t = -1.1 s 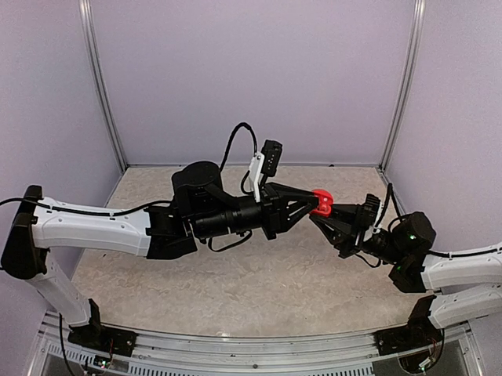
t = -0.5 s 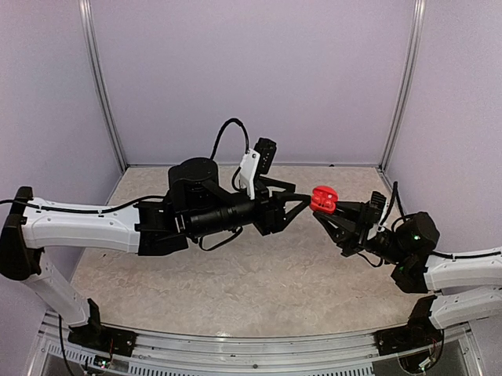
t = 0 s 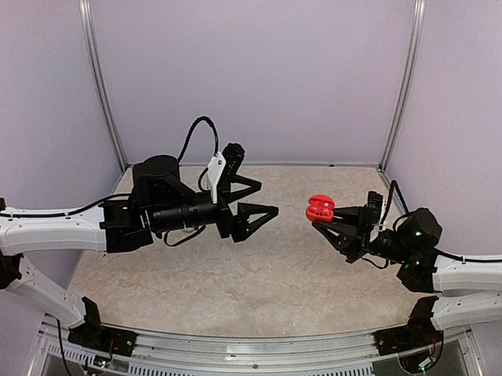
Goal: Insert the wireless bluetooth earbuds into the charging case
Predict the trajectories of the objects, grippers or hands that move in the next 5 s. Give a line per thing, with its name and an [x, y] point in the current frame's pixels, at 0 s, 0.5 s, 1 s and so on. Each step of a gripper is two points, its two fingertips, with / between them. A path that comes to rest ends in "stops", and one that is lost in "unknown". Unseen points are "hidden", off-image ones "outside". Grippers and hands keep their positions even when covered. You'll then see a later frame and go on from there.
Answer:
red earbud charging case: [320, 209] [311, 221] [307, 228] [305, 235] [303, 239] [301, 239] [298, 239] [296, 240] [294, 239] [275, 221] [257, 203]
robot's left gripper: [260, 186]/[277, 211] [278, 216]/[289, 257] [296, 221]/[306, 265] [299, 226]/[307, 271] [297, 231]/[302, 274] [293, 228]/[298, 267] [297, 229]/[300, 261] [297, 230]/[299, 258] [297, 230]/[299, 254] [281, 221]/[287, 243] [244, 188]/[256, 199]
robot's right gripper: [315, 222]/[316, 213] [306, 235]/[305, 227] [303, 243]/[302, 235] [303, 246]/[301, 239] [302, 249]/[300, 242] [299, 246]/[297, 241] [296, 249]/[295, 245] [295, 250]/[293, 246] [294, 249]/[293, 245] [311, 231]/[311, 208] [316, 220]/[324, 200]

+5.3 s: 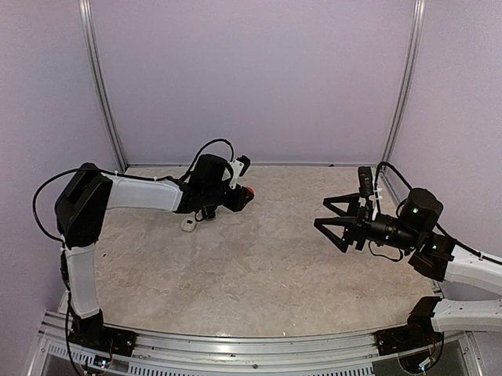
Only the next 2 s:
red earbud charging case: [247, 193] [243, 201] [238, 210] stops
robot's left gripper: [240, 190]/[251, 196] [232, 210]/[243, 214] [226, 206]/[249, 215] [205, 151]/[232, 152] [159, 187]/[185, 185]
robot's right gripper: [316, 221]/[325, 202] [313, 224]/[324, 205] [310, 223]/[322, 207] [318, 192]/[338, 186] [328, 208]/[350, 205]

